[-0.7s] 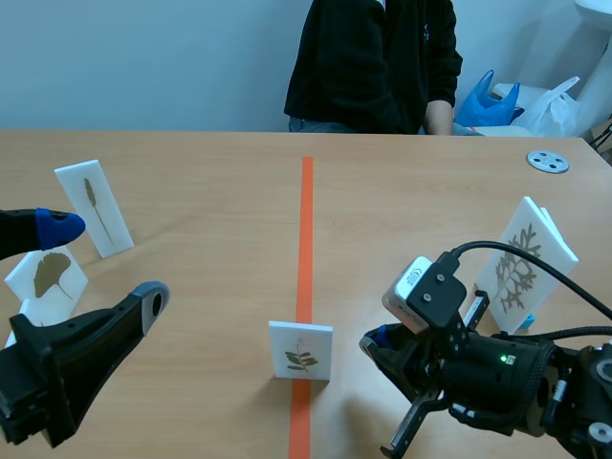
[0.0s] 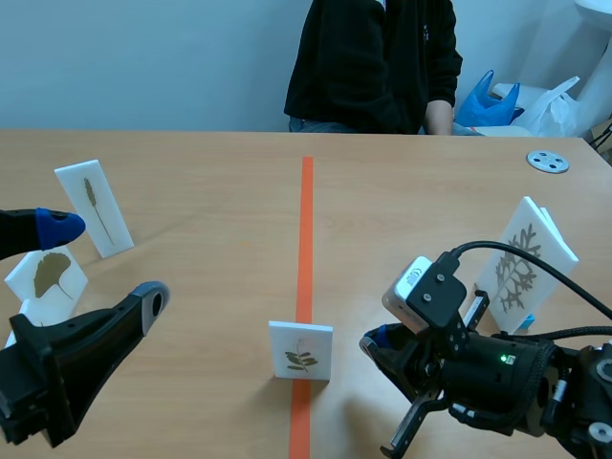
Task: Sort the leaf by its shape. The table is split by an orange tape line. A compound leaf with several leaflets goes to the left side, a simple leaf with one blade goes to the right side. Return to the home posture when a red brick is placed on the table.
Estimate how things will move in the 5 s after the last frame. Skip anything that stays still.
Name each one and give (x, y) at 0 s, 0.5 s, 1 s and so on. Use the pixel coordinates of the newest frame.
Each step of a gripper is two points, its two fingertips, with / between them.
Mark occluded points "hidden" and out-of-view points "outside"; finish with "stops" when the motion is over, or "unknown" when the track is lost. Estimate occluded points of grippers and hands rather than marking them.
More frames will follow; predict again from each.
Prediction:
small white card with compound leaf: (301, 351) (301, 351) (301, 351) (301, 351) (301, 351) (301, 351) (301, 351) (301, 351) (298, 350) (290, 348) (354, 322)
robot's right gripper: (366, 342)/(366, 342) (366, 342)/(366, 342) (366, 331)/(366, 331) (394, 311)/(394, 311) (491, 277)/(491, 277) (469, 292)/(557, 241) (377, 330)/(447, 269) (274, 385)/(334, 318) (272, 387)/(303, 351) (286, 367)/(289, 364) (342, 316)/(346, 312)

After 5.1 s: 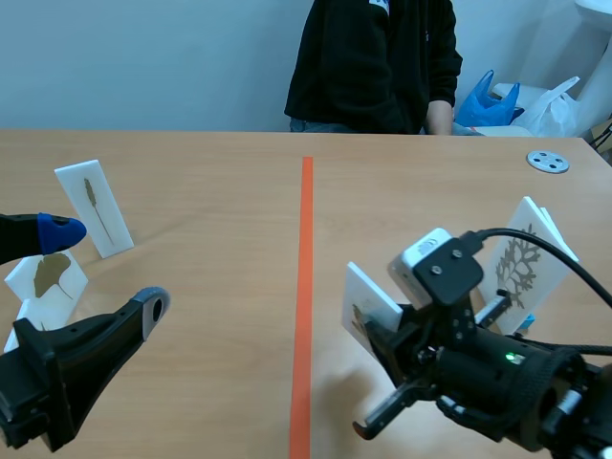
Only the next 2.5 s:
small white card with compound leaf: (371, 316) (494, 296) (500, 306) (500, 316) stops
robot's right gripper: (366, 321)/(370, 318) (488, 302)/(493, 300) (498, 309)/(502, 308) (492, 315)/(515, 311) (481, 276)/(514, 268) (447, 212)/(530, 185)

